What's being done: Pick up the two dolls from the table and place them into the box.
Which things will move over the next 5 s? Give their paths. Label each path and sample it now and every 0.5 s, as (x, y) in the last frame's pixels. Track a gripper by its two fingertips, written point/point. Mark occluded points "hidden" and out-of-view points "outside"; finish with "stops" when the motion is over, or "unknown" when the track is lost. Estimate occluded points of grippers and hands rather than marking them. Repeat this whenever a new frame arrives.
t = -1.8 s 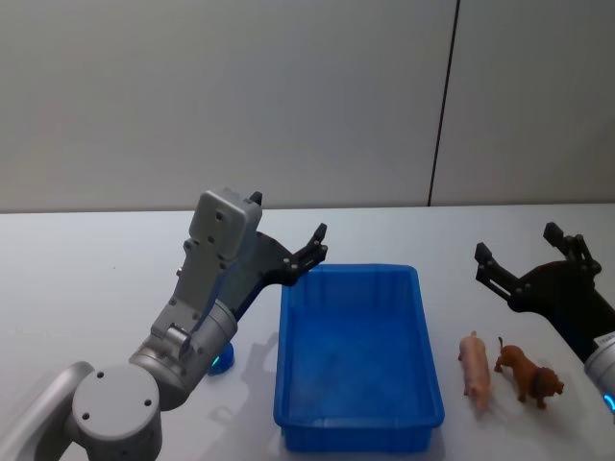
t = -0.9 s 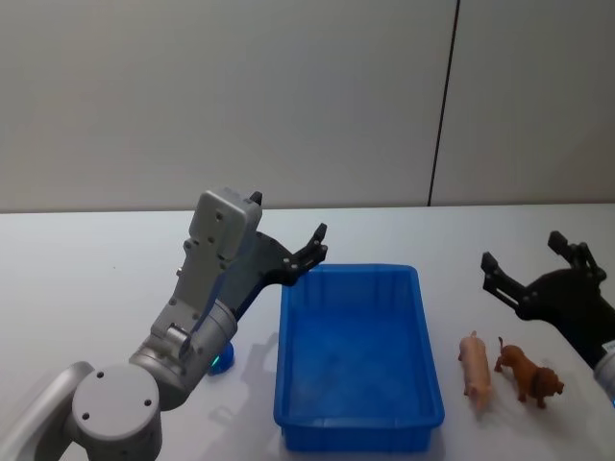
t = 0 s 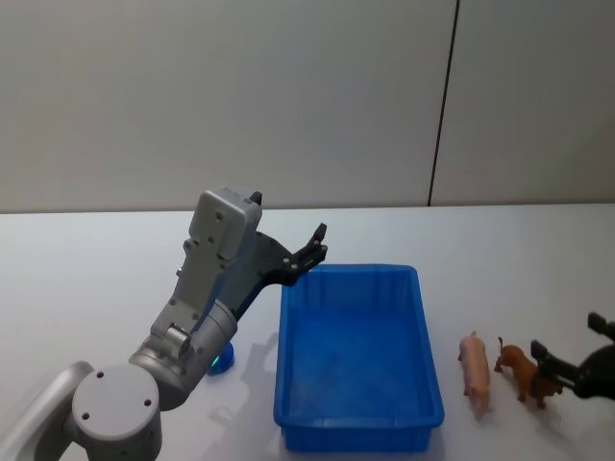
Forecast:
brown toy lion: (529, 374) (529, 374) (529, 374) (530, 360) (531, 345) (531, 321) (517, 263) (455, 249) (395, 308) (365, 399) (358, 400)
robot's right gripper: (535, 352)/(589, 324) (534, 386)/(585, 357) (515, 400)/(563, 371) (512, 391)/(541, 374) (514, 382)/(534, 370) (519, 339)/(541, 327) (502, 271)/(526, 258) (438, 264)/(459, 248) (382, 303)/(407, 282) (370, 322)/(414, 287) (418, 331)/(464, 298)

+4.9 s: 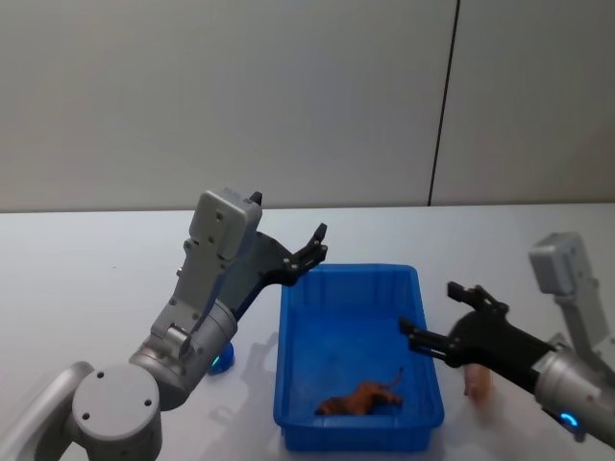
pink toy pig: (475, 370) (475, 370) (475, 370) (475, 370) (469, 362) (465, 349) (450, 308) (431, 261) (390, 271) (333, 335) (322, 348)
robot's right gripper: (404, 326)/(449, 292) (455, 355)/(503, 324) (472, 386)/(519, 356) (462, 394)/(507, 367) (463, 386)/(488, 373) (470, 375)/(485, 367) (472, 332)/(488, 323) (448, 281)/(464, 271) (403, 284)/(422, 270) (379, 299)/(420, 269) (414, 292)/(461, 260)

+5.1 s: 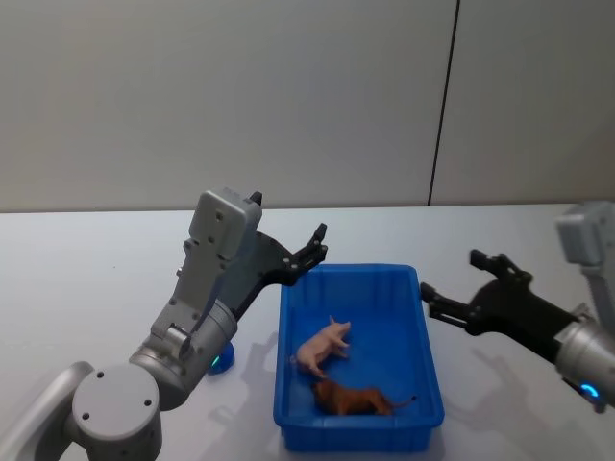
small blue toy: (216, 353) (216, 353) (216, 353) (216, 353) (216, 353) (216, 353) (213, 347) (209, 337) (205, 327) (208, 282) (266, 255)
robot's left gripper: (258, 194)/(319, 225) (252, 197)/(314, 228) (206, 236)/(270, 261) (172, 286)/(235, 307) (176, 305)/(235, 328) (180, 313)/(235, 336) (182, 324)/(235, 346) (196, 336)/(229, 351) (196, 328)/(220, 340) (200, 268)/(221, 279) (257, 241)/(273, 251)
robot's right gripper: (423, 293)/(470, 260) (455, 296)/(503, 263) (464, 297)/(512, 264) stops

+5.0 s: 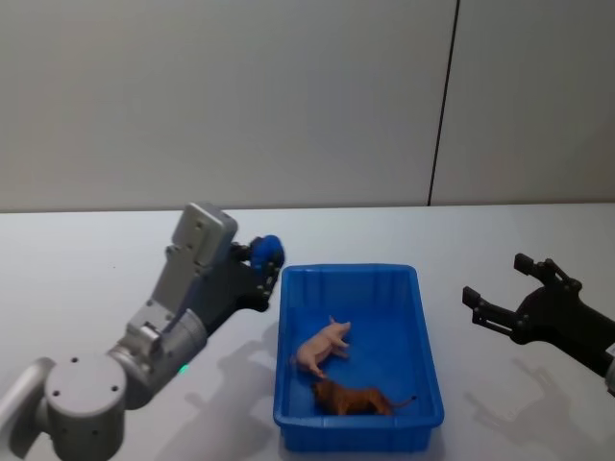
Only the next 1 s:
small blue toy: (266, 255) (326, 308) (364, 350)
robot's left gripper: (257, 241)/(273, 251) (299, 248)/(327, 266) (302, 239)/(355, 271)

